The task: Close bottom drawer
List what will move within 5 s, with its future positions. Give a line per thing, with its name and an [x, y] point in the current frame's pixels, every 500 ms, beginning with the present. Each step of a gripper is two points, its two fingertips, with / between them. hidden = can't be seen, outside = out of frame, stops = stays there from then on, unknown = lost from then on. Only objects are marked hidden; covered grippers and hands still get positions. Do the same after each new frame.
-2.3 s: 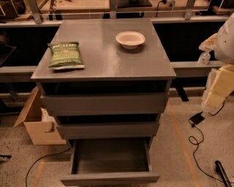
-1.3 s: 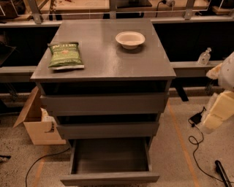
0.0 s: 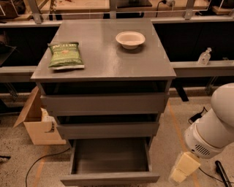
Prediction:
robot gripper with yellow pads: [170, 179]/[175, 184] [162, 185]/[168, 186] outside outside outside outside outside outside outside outside outside

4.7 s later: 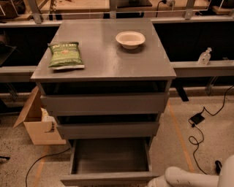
gray drawer: [110, 161] [110, 161] [110, 161] [110, 160] [110, 155] [110, 151] [110, 151] [109, 148] [109, 145] [109, 143] [109, 142]
robot gripper with yellow pads: outside outside [135, 186]/[136, 186] [132, 183]/[134, 186] [129, 176]/[130, 179] [126, 170]/[127, 173] [125, 169]/[127, 172] [125, 164]/[126, 168] [123, 159]/[124, 163] [121, 155]/[122, 158] [120, 152]/[121, 155]

